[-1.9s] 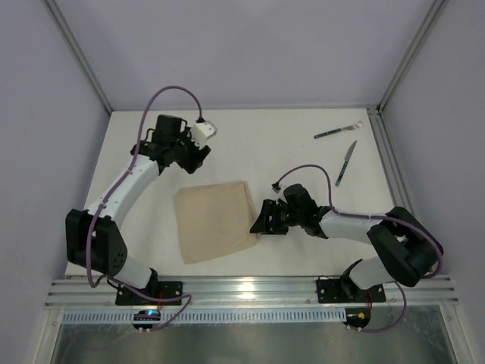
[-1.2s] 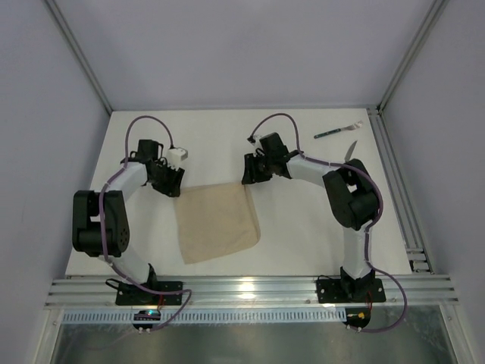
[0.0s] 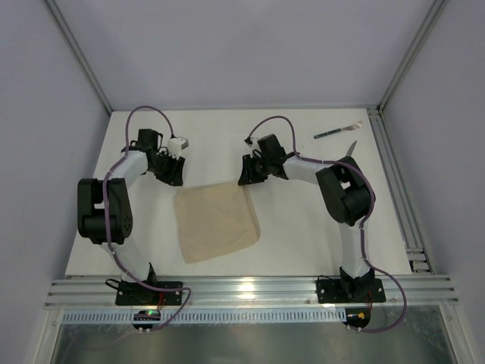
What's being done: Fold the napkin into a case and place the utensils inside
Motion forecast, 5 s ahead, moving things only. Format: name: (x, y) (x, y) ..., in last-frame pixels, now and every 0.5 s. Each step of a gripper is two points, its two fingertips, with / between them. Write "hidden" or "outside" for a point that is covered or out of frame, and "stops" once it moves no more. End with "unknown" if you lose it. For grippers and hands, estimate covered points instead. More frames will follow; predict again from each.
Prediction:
robot's left gripper: (177, 181)/(182, 184) (178, 190)/(181, 191) (180, 192)/(180, 192) (180, 193)/(180, 193) (180, 195)/(180, 196) (183, 185)/(190, 189) (187, 184)/(190, 186) (186, 187)/(190, 189) (188, 193)/(188, 193) stops

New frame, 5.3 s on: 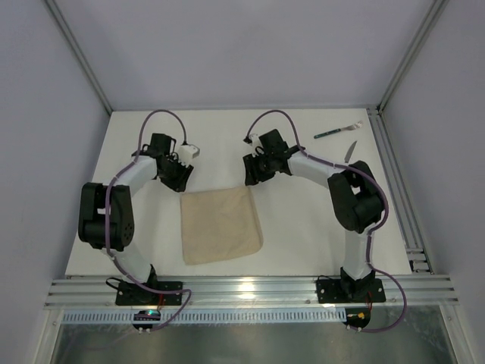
beige cloth napkin: (221, 226) (221, 226) (223, 223) (224, 220) (224, 220) (225, 219) stops
robot's left gripper: (178, 185)/(184, 190) (176, 187)/(185, 194) (182, 198)/(185, 200) (186, 196)/(187, 196) (186, 195)/(187, 195) (185, 192)/(187, 193) (181, 177)/(188, 183) (199, 226)/(202, 245) (196, 238)/(196, 256) (199, 237)/(199, 250) (197, 234)/(197, 253)
robot's right gripper: (246, 184)/(254, 181) (249, 214)/(260, 209) (254, 213)/(254, 213) (258, 209)/(259, 209) (247, 185)/(247, 185) (244, 183)/(244, 183) (250, 178)/(254, 178) (269, 211)/(280, 209) (261, 233)/(272, 231) (260, 235)/(260, 235) (257, 235)/(257, 235)

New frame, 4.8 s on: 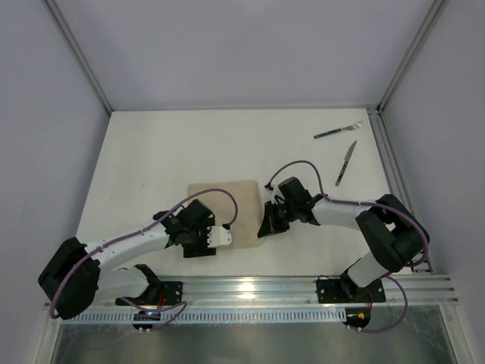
robot's left gripper: (198, 234)/(198, 252) (196, 233)/(196, 251) (194, 234)/(195, 252) (195, 234)/(196, 251) (197, 239)/(197, 239) (199, 232)/(199, 232) (198, 232)/(198, 232) (197, 233)/(197, 233) (195, 233)/(197, 241) (191, 227)/(195, 248) (196, 216)/(201, 242)
robot's right gripper: (258, 235)/(258, 235) (260, 236)/(260, 236) (264, 230)/(271, 229) (265, 219)/(273, 216) (257, 218)/(263, 209) (244, 251)/(247, 234) (235, 249)/(239, 232) (233, 240)/(235, 234) (233, 239)/(233, 239) stops

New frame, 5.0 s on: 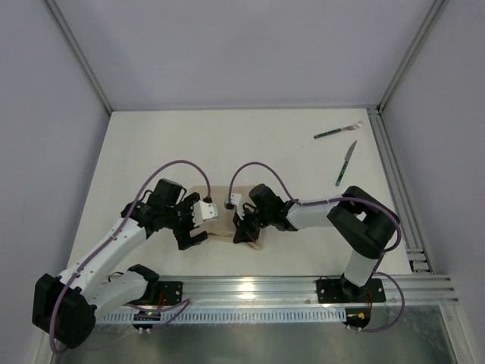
robot's left gripper: (195, 217)/(200, 243) (204, 222)/(205, 246) (202, 232)/(202, 232) (201, 235)/(201, 235) (202, 224)/(202, 224) (201, 215)/(201, 215) (201, 216)/(201, 216) (201, 216)/(201, 216) (201, 216)/(201, 216) (200, 217)/(200, 217) (192, 204)/(196, 216)
robot's right gripper: (235, 240)/(235, 240) (234, 239)/(234, 239) (233, 241)/(235, 236) (235, 224)/(237, 222) (241, 224)/(241, 224) (242, 225)/(242, 224) (240, 208)/(245, 203) (258, 230)/(262, 212) (252, 238)/(255, 220) (249, 227)/(249, 227) (252, 223)/(252, 223)

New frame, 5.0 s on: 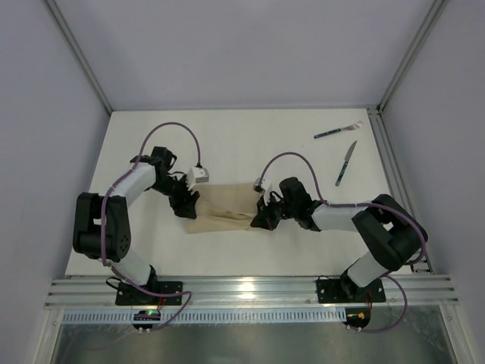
robot's left gripper: (193, 206)/(196, 217) (186, 207)/(192, 217) (192, 218)/(192, 218) (193, 216)/(193, 216) (194, 213)/(194, 213) (190, 208)/(190, 208) (189, 208)/(189, 208) (189, 208)/(189, 208) (189, 208)/(189, 208) (189, 208)/(189, 208) (185, 206)/(189, 209)
robot's right gripper: (252, 224)/(252, 224) (251, 224)/(251, 224) (252, 226)/(252, 226) (249, 212)/(259, 207) (223, 195)/(223, 194) (220, 204)/(220, 204) (222, 209)/(223, 208) (228, 196)/(236, 191) (238, 230)/(249, 222) (246, 228)/(246, 228) (248, 226)/(248, 226)

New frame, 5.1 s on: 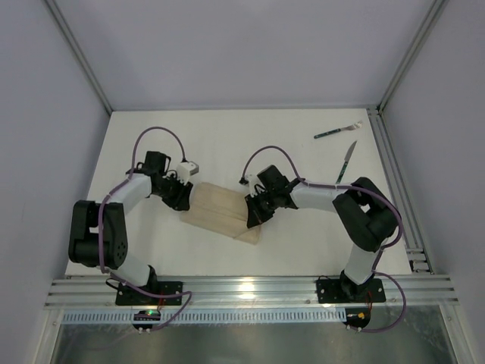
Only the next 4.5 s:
beige cloth napkin: (225, 213) (225, 212) (225, 212) (225, 212) (225, 213) (225, 214) (224, 215) (221, 218) (220, 222) (220, 223)
robot's left gripper: (184, 204)/(189, 208) (193, 202)/(198, 207) (200, 211)/(203, 214) (200, 210)/(203, 214) (200, 209)/(203, 212) (200, 209)/(204, 212) (201, 208)/(204, 212) (202, 208)/(205, 211) (202, 208)/(206, 212) (190, 202)/(196, 206)
robot's right gripper: (248, 226)/(248, 226) (248, 226)/(249, 225) (245, 207)/(254, 202) (240, 187)/(250, 183) (237, 199)/(240, 198) (239, 200)/(239, 200) (239, 203)/(239, 203) (233, 209)/(233, 209) (221, 228)/(221, 228) (222, 232)/(222, 232)

